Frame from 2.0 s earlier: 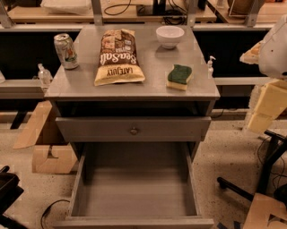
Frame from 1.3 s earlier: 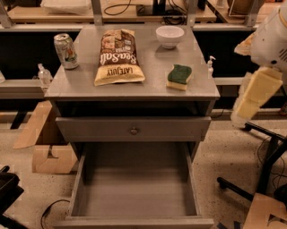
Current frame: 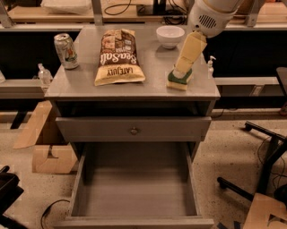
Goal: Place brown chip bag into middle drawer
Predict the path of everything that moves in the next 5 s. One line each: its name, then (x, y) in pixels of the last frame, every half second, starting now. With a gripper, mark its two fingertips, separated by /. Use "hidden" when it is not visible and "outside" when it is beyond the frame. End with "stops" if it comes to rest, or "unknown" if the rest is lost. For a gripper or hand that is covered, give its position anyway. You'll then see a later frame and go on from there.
robot gripper: (177, 76)/(189, 22) (159, 65)/(175, 20) (134, 53)/(156, 17) (124, 49)/(148, 17) (119, 53)/(143, 21) (111, 59)/(134, 28) (102, 66)/(124, 36) (102, 72)/(124, 43) (103, 76)/(124, 48) (105, 75)/(120, 55) (106, 75)/(118, 59)

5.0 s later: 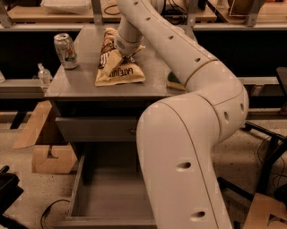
brown chip bag: (120, 59) (120, 59) (120, 59) (120, 59) (120, 59) (120, 59) (119, 59) (119, 59) (119, 59) (120, 56) (124, 51)
robot gripper: (106, 75)/(118, 59) (106, 75)/(118, 60) (106, 75)/(117, 60) (106, 75)/(117, 60) (106, 75)/(117, 60) (106, 75)/(117, 60) (106, 75)/(117, 60) (106, 75)/(117, 60) (105, 75)/(117, 59) (106, 71)/(117, 56) (111, 66)/(122, 51)

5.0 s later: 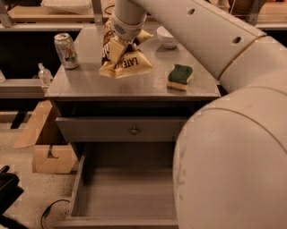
brown chip bag: (124, 51) (137, 58) (150, 65) (164, 77) (177, 101) (180, 139) (182, 152) (166, 171) (151, 191) (138, 190) (130, 184)
robot gripper: (111, 66)/(122, 51) (123, 72)/(134, 57) (135, 79)/(146, 63) (147, 91)/(158, 75) (160, 115)/(171, 99) (164, 152)/(174, 137) (165, 165)/(175, 150) (151, 184)/(161, 170) (137, 203)/(146, 189) (126, 201)/(135, 188) (120, 193)/(128, 181)

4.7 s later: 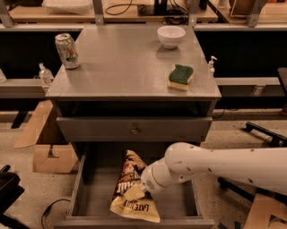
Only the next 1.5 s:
brown chip bag: (134, 188) (129, 182) (126, 178) (126, 178)
robot gripper: (123, 198)/(131, 186) (119, 191)/(127, 179) (117, 185)/(126, 174) (117, 185)/(125, 174)

